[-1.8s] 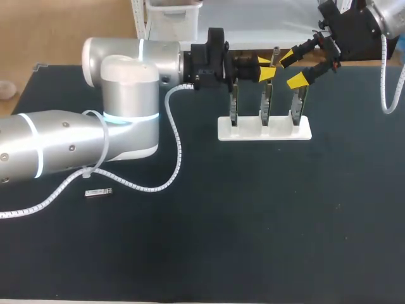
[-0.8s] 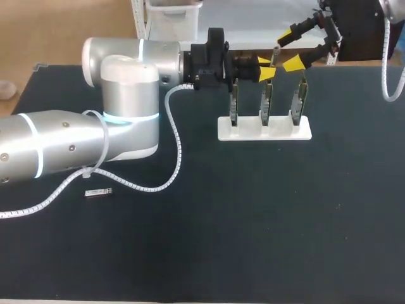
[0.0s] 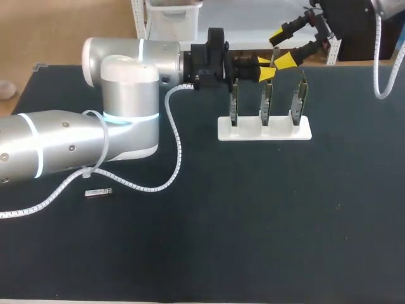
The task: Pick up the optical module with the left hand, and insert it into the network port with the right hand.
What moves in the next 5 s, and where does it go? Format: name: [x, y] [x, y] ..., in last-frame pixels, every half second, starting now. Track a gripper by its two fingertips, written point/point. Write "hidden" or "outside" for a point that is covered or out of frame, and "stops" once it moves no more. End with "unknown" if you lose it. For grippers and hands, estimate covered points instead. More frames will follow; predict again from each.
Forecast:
robot's left gripper: [273, 68]/[274, 71] [273, 68]/[274, 71] [273, 68]/[274, 72] [272, 66]/[274, 74] [264, 56]/[271, 78] [258, 63]/[264, 82] [261, 68]/[263, 89] [260, 72]/[262, 93] [258, 73]/[260, 95] stops
robot's right gripper: [277, 65]/[271, 44] [276, 65]/[271, 45] [274, 57]/[273, 52] [274, 56]/[273, 53] stops

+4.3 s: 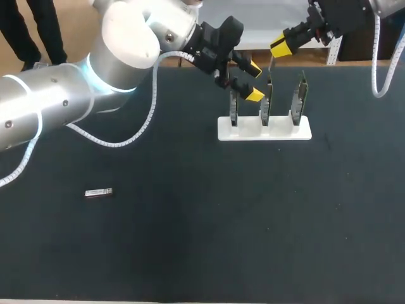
silver optical module: [273, 59] [274, 59] [274, 60] [273, 63] [271, 68] [271, 70] [270, 71] [270, 73] [270, 76] stops
robot's right gripper: [273, 54]/[272, 50] [274, 53]/[273, 50] [274, 54]/[273, 51] [272, 59]/[272, 56] [272, 63]/[271, 60] [272, 65]/[271, 62] [271, 66]/[270, 62] [269, 68]/[268, 64] [269, 71]/[268, 67] [270, 70]/[267, 54] [273, 60]/[269, 45]

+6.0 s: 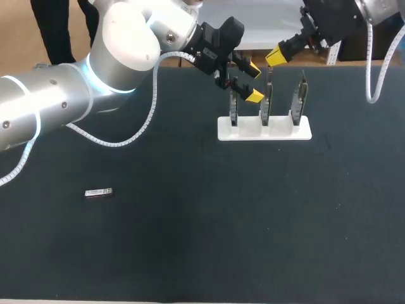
silver optical module: [269, 77] [268, 85] stops
robot's left gripper: [258, 76]/[260, 98] [258, 76]/[260, 98] [258, 76]/[260, 98] [258, 76]/[260, 98] [258, 76]/[260, 98] [258, 76]/[260, 98] [258, 76]/[260, 98] [258, 76]/[260, 98] [258, 76]/[260, 98] [257, 64]/[258, 89] [222, 60]/[222, 88]
robot's right gripper: [269, 63]/[269, 62] [268, 72]/[268, 72] [267, 75]/[267, 75] [267, 76]/[267, 76] [271, 60]/[271, 60] [306, 64]/[306, 64] [320, 72]/[320, 72] [318, 72]/[318, 72] [319, 79]/[315, 67] [321, 83]/[314, 63] [321, 83]/[314, 63]

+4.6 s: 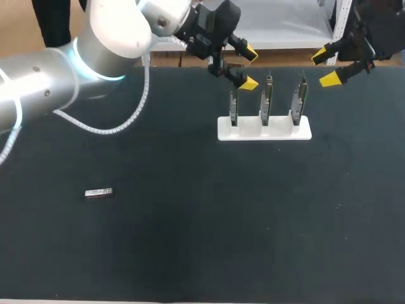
silver optical module: [99, 193] [99, 193] [99, 193] [99, 193] [99, 193] [99, 193] [99, 193] [99, 193] [100, 194] [113, 157] [129, 112]
robot's left gripper: [255, 60]/[255, 86] [209, 62]/[209, 90] [149, 99]/[148, 131] [109, 140]/[112, 174] [87, 169]/[90, 202] [90, 180]/[87, 211] [91, 185]/[89, 215] [88, 188]/[87, 217] [91, 195]/[91, 202] [102, 175]/[102, 179] [111, 112]/[112, 116]

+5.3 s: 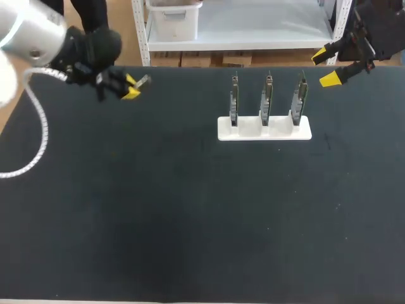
silver optical module: [139, 85] [181, 58] [226, 43] [267, 38] [293, 43] [302, 47] [307, 51] [311, 55] [311, 59] [308, 61] [308, 60]
robot's left gripper: [134, 89]/[135, 94] [176, 59]/[177, 63] [225, 47]/[225, 52] [266, 43]/[266, 48] [294, 49]/[295, 53] [302, 55]/[303, 58] [305, 61]/[306, 65] [312, 64]/[312, 67] [312, 67]/[313, 70] [308, 69]/[309, 72] [307, 67]/[308, 70]

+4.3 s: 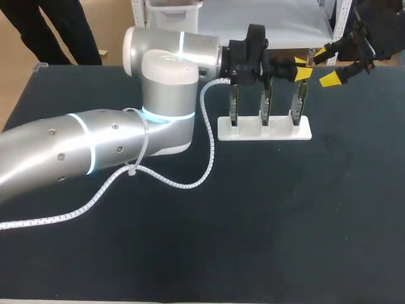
robot's right gripper: [321, 83]/[314, 63] [321, 83]/[314, 63] [321, 83]/[314, 63] [321, 83]/[314, 63] [321, 83]/[314, 63] [321, 83]/[314, 63] [322, 72]/[315, 51] [319, 65]/[312, 42] [315, 66]/[309, 42] [313, 67]/[306, 44] [311, 68]/[304, 44]

